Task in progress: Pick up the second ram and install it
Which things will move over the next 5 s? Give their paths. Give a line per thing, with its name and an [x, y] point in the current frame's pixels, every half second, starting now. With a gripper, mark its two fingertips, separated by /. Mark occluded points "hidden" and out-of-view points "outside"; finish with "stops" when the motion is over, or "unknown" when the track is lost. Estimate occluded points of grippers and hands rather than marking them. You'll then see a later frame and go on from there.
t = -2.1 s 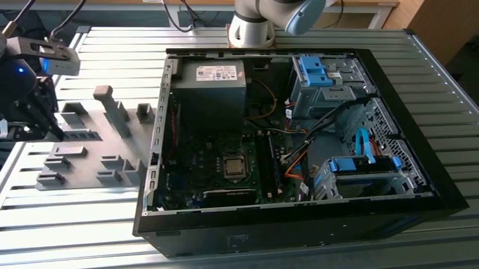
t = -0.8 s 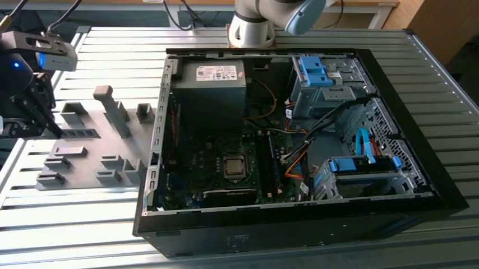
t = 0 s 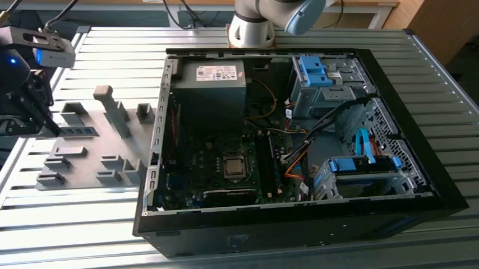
green RAM stick: [57, 132] [56, 131] [55, 129] [54, 128] [52, 127] [50, 124] [46, 121] [41, 115] [39, 112] stops
gripper: [55, 133]/[55, 135] [54, 132]/[53, 134] [53, 131]/[52, 133] [52, 129]/[51, 131] [50, 128]/[49, 130] [49, 126]/[48, 128] [47, 124]/[46, 126] [39, 116]/[38, 118] [36, 113]/[36, 115] stops

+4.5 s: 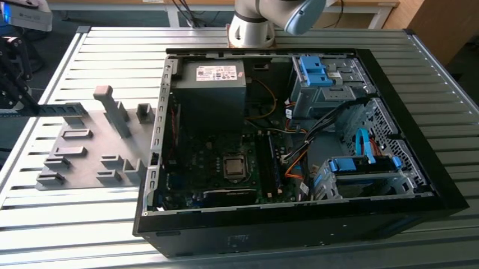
green RAM stick: [37, 111] [37, 111] [37, 110] [36, 109] [35, 108] [34, 108] [33, 107] [33, 107] [31, 105] stops
gripper: [36, 113]/[35, 115] [36, 113]/[35, 115] [36, 113]/[35, 115] [35, 112]/[34, 114] [34, 110]/[33, 112] [33, 110]/[32, 112] [33, 110]/[32, 112] [33, 109]/[31, 111] [30, 106]/[29, 108] stops

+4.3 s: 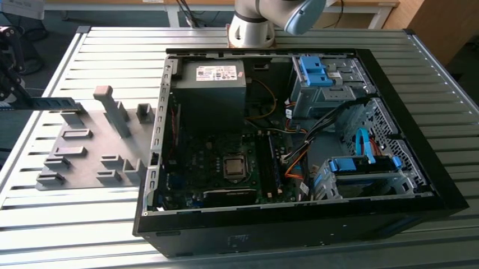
green RAM stick: [30, 104] [29, 103] [28, 102] [26, 101] [25, 100] [24, 98] [22, 97] stops
gripper: [30, 106]/[29, 108] [30, 106]/[28, 108] [29, 105]/[28, 107] [28, 104]/[27, 106] [26, 103]/[25, 105] [25, 101]/[24, 103] [24, 100]/[22, 102] stops

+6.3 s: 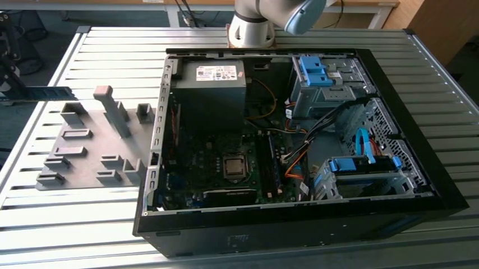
green RAM stick: [25, 94] [27, 94] [30, 94] [35, 93] [36, 93] [36, 93] [37, 93] [39, 93] stops
gripper: [26, 97]/[24, 99] [27, 97]/[25, 99] [29, 97]/[28, 99] [37, 97]/[36, 99] [38, 97]/[37, 99] [38, 97]/[37, 99] [39, 97]/[38, 99] [41, 97]/[40, 99] stops

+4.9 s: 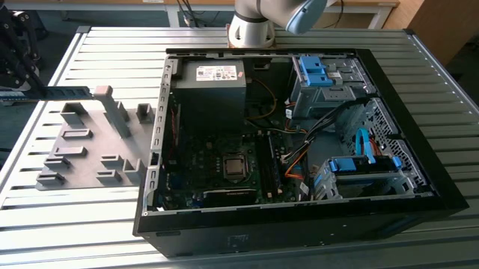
green RAM stick: [42, 93] [43, 93] [44, 93] [46, 93] [47, 93] [48, 93] [49, 93] stops
gripper: [44, 97]/[43, 98] [45, 97]/[44, 98] [46, 97]/[45, 98] [47, 96]/[47, 98] [49, 96]/[48, 98] [50, 96]/[49, 98] [51, 96]/[50, 98] stops

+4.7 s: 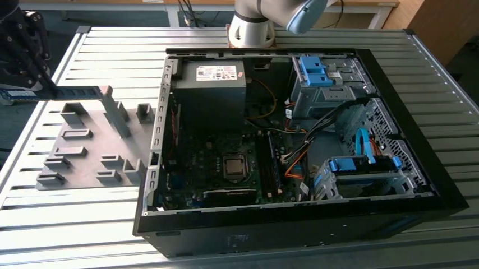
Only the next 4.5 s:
green RAM stick: [52, 93] [53, 93] [55, 93] [57, 93] [59, 93] [60, 93] [61, 93] stops
gripper: [54, 96]/[53, 98] [55, 96]/[54, 98] [58, 96]/[57, 98] [60, 96]/[59, 98] [61, 96]/[61, 98] [63, 96]/[62, 98] [64, 96]/[63, 98] stops

